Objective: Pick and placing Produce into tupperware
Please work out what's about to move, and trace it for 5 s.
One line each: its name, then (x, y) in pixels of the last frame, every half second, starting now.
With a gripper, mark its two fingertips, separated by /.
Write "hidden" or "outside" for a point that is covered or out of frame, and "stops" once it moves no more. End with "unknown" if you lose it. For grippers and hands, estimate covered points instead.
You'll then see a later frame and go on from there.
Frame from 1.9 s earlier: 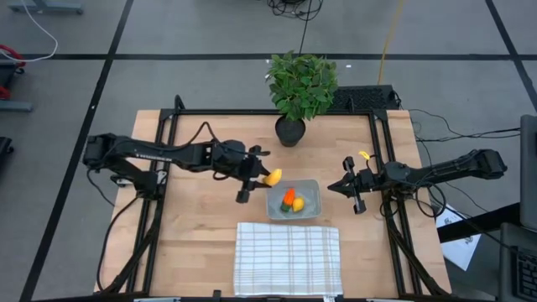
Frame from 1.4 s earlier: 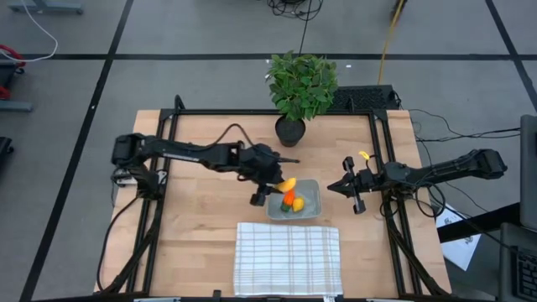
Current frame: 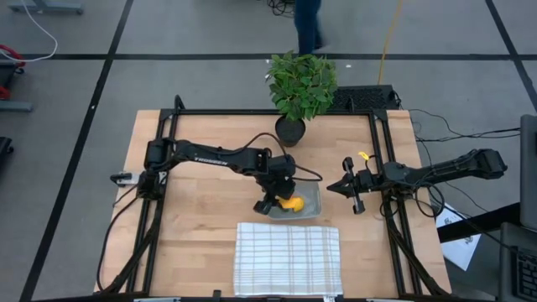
robot's left gripper: (286, 202)/(282, 208) (286, 209)/(282, 215) (285, 211)/(281, 217) (284, 210)/(280, 216) (286, 208)/(280, 217) (289, 203)/(283, 212) (287, 193)/(287, 194) (274, 178)/(274, 178) (255, 163)/(255, 163) (232, 166)/(232, 166) (224, 165)/(224, 165)
robot's right gripper: (327, 188)/(327, 188) (327, 188)/(327, 188) (327, 189)/(327, 189) (327, 189)/(327, 189) (327, 189)/(327, 189) (327, 189)/(327, 189) (327, 189)/(327, 189) (327, 189)/(327, 189) (328, 182)/(328, 182) stops

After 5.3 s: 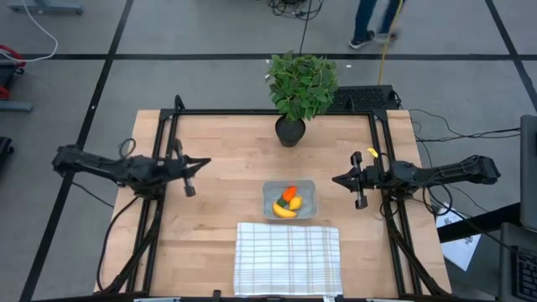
robot's left gripper: (212, 160)/(212, 160) (211, 168)/(211, 168) (213, 174)/(213, 174) (214, 174)/(214, 174) (215, 169)/(215, 169) stops
robot's right gripper: (332, 180)/(332, 180) (332, 180)/(332, 180) (331, 183)/(331, 183) (331, 181)/(331, 181) (331, 172)/(331, 172) stops

